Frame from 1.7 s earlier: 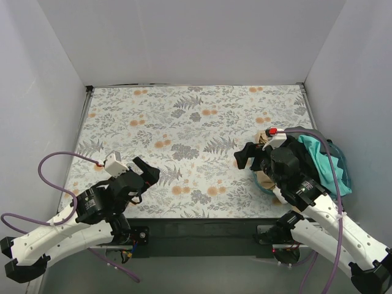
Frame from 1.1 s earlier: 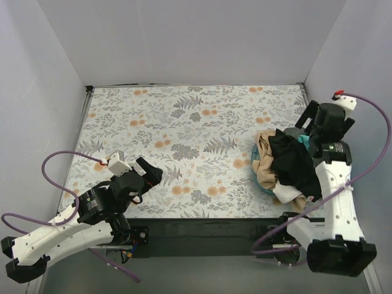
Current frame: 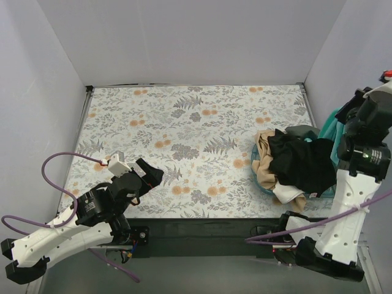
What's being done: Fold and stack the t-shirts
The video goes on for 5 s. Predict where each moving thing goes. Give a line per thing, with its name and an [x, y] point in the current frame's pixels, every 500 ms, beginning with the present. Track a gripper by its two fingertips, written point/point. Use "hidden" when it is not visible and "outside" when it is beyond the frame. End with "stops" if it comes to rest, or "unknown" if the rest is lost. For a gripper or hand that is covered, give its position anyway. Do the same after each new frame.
teal t-shirt: [335, 141] [300, 121] [233, 124] [194, 150] [201, 165] [201, 165] [201, 165] [200, 161] [196, 149] [196, 150] [201, 169]
robot's left gripper: [145, 181]/[163, 171] [145, 182]/[163, 171] [152, 184]/[171, 174] [154, 190]/[172, 179] [151, 190]/[170, 179] [156, 189]/[170, 181] [165, 184]/[166, 184] [162, 186]/[163, 185] [148, 145]/[148, 144] [121, 140]/[121, 139] [147, 161]/[147, 160]
robot's right gripper: [350, 104]/[350, 104] [350, 38]/[350, 38] [221, 80]/[221, 80] [199, 113]/[201, 112] [222, 148]/[238, 141] [219, 151]/[236, 144] [190, 150]/[203, 139] [202, 145]/[202, 145] [222, 117]/[222, 117] [223, 131]/[223, 131] [208, 150]/[209, 149]

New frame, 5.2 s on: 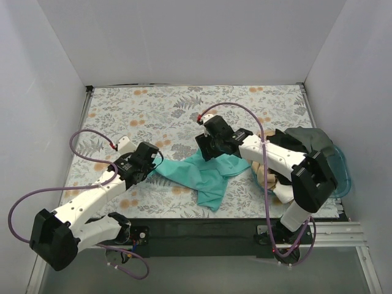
teal t-shirt: [203, 175] [188, 171] [184, 170] [185, 167] [186, 150] [189, 130] [187, 150] [183, 167] [183, 168] [183, 168] [194, 150]
robot's left gripper: [145, 166]/[146, 165] [129, 163]/[130, 162] [129, 159]/[130, 158] [130, 159]/[131, 158] [132, 143]/[133, 142] [102, 112]/[102, 111] [80, 118]/[81, 117] [117, 153]/[129, 136] [131, 156]/[143, 139] [147, 166]/[161, 151] [146, 165]/[161, 151]
robot's right gripper: [203, 156]/[214, 150] [221, 159]/[240, 151] [221, 165]/[233, 160] [221, 163]/[221, 163] [227, 142]/[227, 142] [274, 98]/[274, 98] [299, 88]/[299, 88] [223, 98]/[231, 97] [205, 137]/[223, 130] [197, 188]/[213, 182] [208, 155]/[225, 152]

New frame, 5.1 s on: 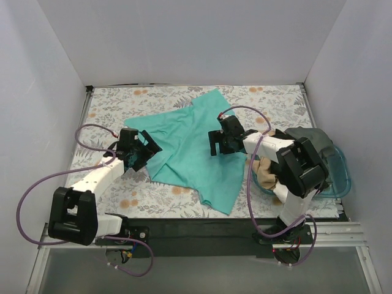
teal t-shirt: [195, 147] [197, 147] [197, 147] [197, 147] [197, 147] [192, 149] [192, 149] [192, 149] [190, 143] [187, 133] [184, 123]
robot's left gripper: [147, 163]/[162, 149] [159, 159]/[170, 153] [162, 157]/[171, 153] [167, 157]/[169, 156] [157, 156]/[158, 155] [141, 181]/[141, 180] [137, 181]/[138, 180] [138, 179]/[138, 178] [141, 171]/[142, 170] [144, 130]/[145, 129] [103, 102]/[103, 101]
robot's right gripper: [211, 153]/[228, 150] [226, 152]/[245, 149] [230, 160]/[249, 158] [230, 160]/[250, 158] [230, 162]/[249, 159] [217, 195]/[234, 185] [230, 214]/[247, 206] [233, 207]/[236, 206] [237, 186]/[237, 186] [237, 127]/[237, 127] [263, 84]/[263, 84]

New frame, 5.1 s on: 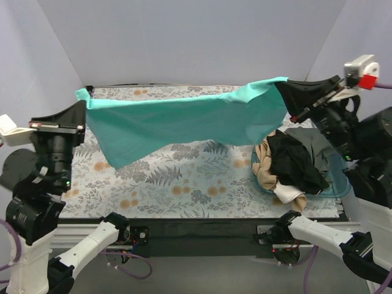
teal t-shirt: [183, 120] [186, 147] [182, 162] [175, 173] [176, 171] [177, 168] [179, 155] [183, 141] stops
robot's left gripper: [84, 99]/[84, 98] [72, 86]/[73, 85] [115, 129]/[127, 115] [119, 132]/[133, 118] [120, 156]/[135, 141] [126, 152]/[140, 138] [133, 133]/[146, 120] [137, 125]/[150, 112] [116, 140]/[128, 121] [116, 183]/[124, 162] [112, 184]/[117, 168]
robot's right gripper: [276, 79]/[276, 79] [281, 60]/[281, 60] [221, 101]/[226, 99] [213, 115]/[230, 110] [213, 154]/[229, 150] [214, 147]/[231, 143] [219, 125]/[235, 124] [222, 111]/[237, 110] [226, 116]/[244, 113] [221, 164]/[239, 159] [222, 162]/[240, 158]

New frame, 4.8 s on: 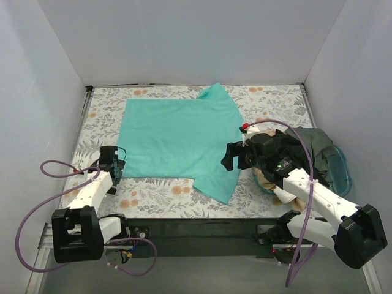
teal t-shirt: [183, 141] [183, 141] [183, 141] [183, 142] [183, 144] [183, 145] [182, 145] [182, 141] [181, 136] [180, 134] [180, 133]
robot's left gripper: [112, 188]/[119, 169] [111, 176]/[115, 164] [114, 169]/[115, 168] [115, 175]/[116, 174] [114, 177]/[115, 176] [114, 178]/[114, 177] [112, 178]/[112, 177] [112, 169]/[113, 168] [114, 158]/[114, 157] [114, 149]/[114, 148] [114, 153]/[118, 141]
robot's right gripper: [221, 161]/[239, 157] [223, 161]/[240, 157] [223, 162]/[240, 158] [205, 196]/[220, 183] [219, 203]/[232, 192] [222, 202]/[225, 200] [223, 207]/[223, 207] [223, 174]/[223, 174] [227, 144]/[227, 144] [225, 135]/[225, 135] [222, 130]/[224, 129]

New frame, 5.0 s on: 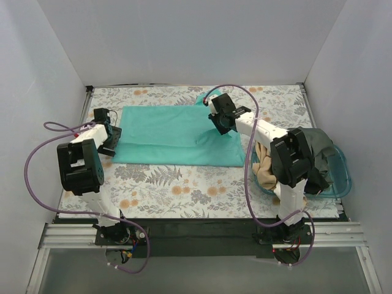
teal t-shirt: [179, 133] [179, 133] [179, 133] [178, 146] [176, 159] stops
robot's left gripper: [113, 153]/[118, 138] [112, 146]/[117, 127] [123, 151]/[131, 133] [119, 169]/[126, 150] [115, 185]/[121, 164] [107, 153]/[114, 132] [110, 136]/[118, 123] [112, 137]/[118, 130] [114, 137]/[114, 136] stops
robot's right gripper: [221, 131]/[225, 128] [215, 133]/[231, 125] [211, 152]/[227, 145] [210, 168]/[226, 161] [209, 185]/[225, 177] [211, 159]/[230, 151] [219, 164]/[238, 157] [221, 166]/[240, 159] [221, 157]/[241, 150] [205, 108]/[224, 106] [202, 112]/[218, 109]

